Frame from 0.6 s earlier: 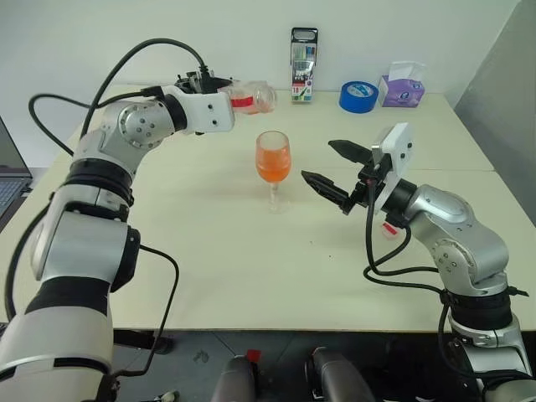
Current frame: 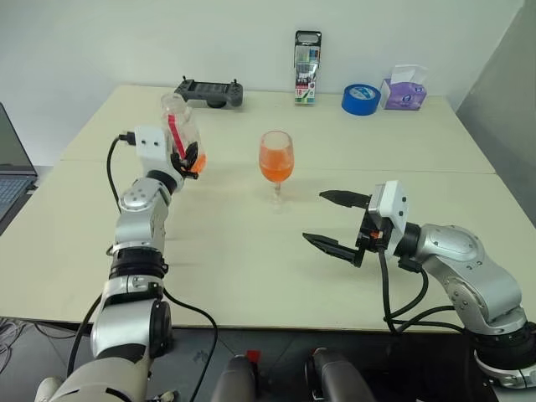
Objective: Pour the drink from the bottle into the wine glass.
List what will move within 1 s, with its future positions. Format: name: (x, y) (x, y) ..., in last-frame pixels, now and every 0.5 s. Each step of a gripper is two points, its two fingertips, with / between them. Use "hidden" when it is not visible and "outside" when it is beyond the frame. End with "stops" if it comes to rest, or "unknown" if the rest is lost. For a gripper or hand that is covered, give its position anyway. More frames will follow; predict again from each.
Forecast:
clear plastic bottle with red stripe: (183, 135) (190, 163) (191, 165)
left gripper: (168, 141)/(197, 142) (174, 167)/(202, 168) (165, 174)/(212, 176)

